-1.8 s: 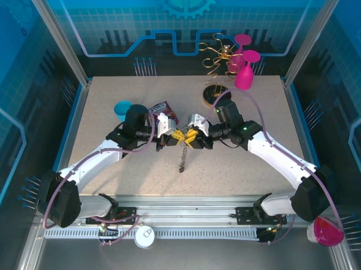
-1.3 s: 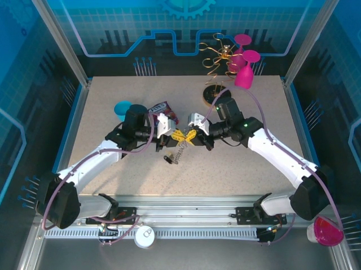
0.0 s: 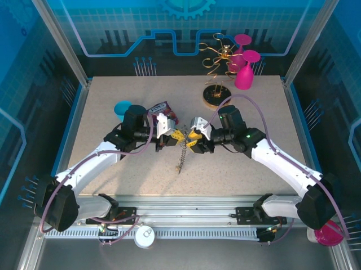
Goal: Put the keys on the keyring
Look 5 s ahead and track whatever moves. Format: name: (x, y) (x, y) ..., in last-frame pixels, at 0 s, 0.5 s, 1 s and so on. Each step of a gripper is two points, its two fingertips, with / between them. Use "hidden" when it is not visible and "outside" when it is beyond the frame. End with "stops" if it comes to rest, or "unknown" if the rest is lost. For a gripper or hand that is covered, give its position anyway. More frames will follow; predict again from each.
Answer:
large metal keyring with keys: (183, 147) (183, 147) (181, 149) (181, 149) (183, 148) (184, 148) (175, 150) (166, 154) (184, 154) (191, 154) (191, 154)
robot's left gripper: (183, 138)/(183, 138) (184, 138)/(184, 138) (184, 137)/(184, 137) (184, 139)/(184, 139) (183, 139)/(183, 140) (182, 132)/(184, 146) (141, 115)/(161, 126) (113, 115)/(136, 114) (101, 131)/(125, 127) (100, 139)/(122, 135) (117, 136)/(136, 136)
robot's right gripper: (188, 145)/(189, 138) (186, 143)/(187, 139) (188, 140)/(188, 140) (185, 144)/(185, 143) (191, 139)/(191, 139) (193, 134)/(193, 134) (171, 135)/(171, 135) (187, 148)/(187, 147) (220, 147)/(224, 138) (233, 139)/(243, 136) (233, 128)/(245, 125)

